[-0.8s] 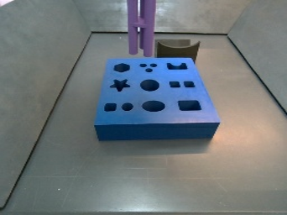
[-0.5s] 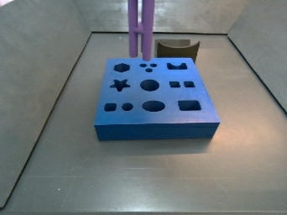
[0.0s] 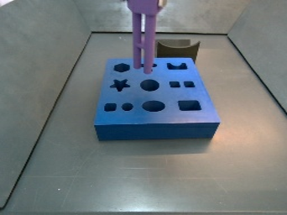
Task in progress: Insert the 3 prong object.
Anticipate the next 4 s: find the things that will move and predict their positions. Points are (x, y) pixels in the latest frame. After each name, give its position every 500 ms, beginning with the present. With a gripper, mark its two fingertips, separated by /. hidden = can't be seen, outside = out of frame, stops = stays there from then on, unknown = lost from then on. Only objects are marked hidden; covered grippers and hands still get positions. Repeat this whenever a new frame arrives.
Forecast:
purple three-prong peg: (144, 29) (154, 26) (156, 31) (157, 33) (152, 31) (149, 32) (149, 35) (151, 44) (151, 51)
gripper: (154, 2)/outside (163, 3)/(144, 1) (164, 10)/(150, 8) (161, 16)/(149, 13) (155, 15)/(144, 11) (153, 18)/(140, 15) (153, 18)/(140, 14) (156, 30)/(143, 25) (154, 43)/(143, 38)

